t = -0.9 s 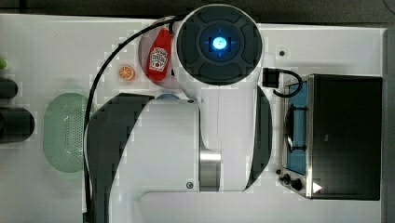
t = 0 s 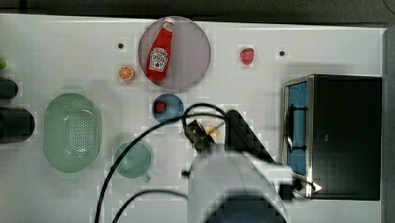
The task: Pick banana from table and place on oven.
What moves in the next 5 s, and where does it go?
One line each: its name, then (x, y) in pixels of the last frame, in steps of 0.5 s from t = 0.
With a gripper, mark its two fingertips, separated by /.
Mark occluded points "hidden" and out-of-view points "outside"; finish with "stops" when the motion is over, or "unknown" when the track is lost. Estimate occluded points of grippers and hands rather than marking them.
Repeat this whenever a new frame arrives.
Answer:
peeled toy banana: (202, 133) (202, 133) (202, 133) (202, 133) (201, 131) (200, 129) (210, 115) (243, 110) (326, 138) hidden hidden
gripper: (226, 168)/(200, 133) (218, 159)/(200, 134) (210, 148)/(194, 127) (208, 141)/(193, 121) (200, 140)/(190, 127) (200, 136)/(194, 128) (206, 118)/(198, 107) (262, 122)/(252, 104) (354, 141)/(345, 126) (379, 166)/(363, 149) (367, 146)/(340, 122)

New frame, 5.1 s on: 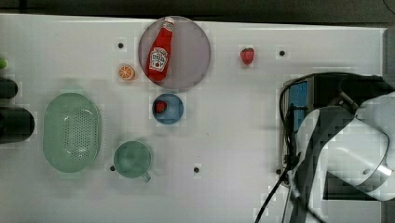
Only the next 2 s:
gripper: (364, 136)/(336, 113) (298, 134)/(270, 105) (221, 138)/(193, 99) (230, 164)/(208, 125) (241, 165)/(221, 127)

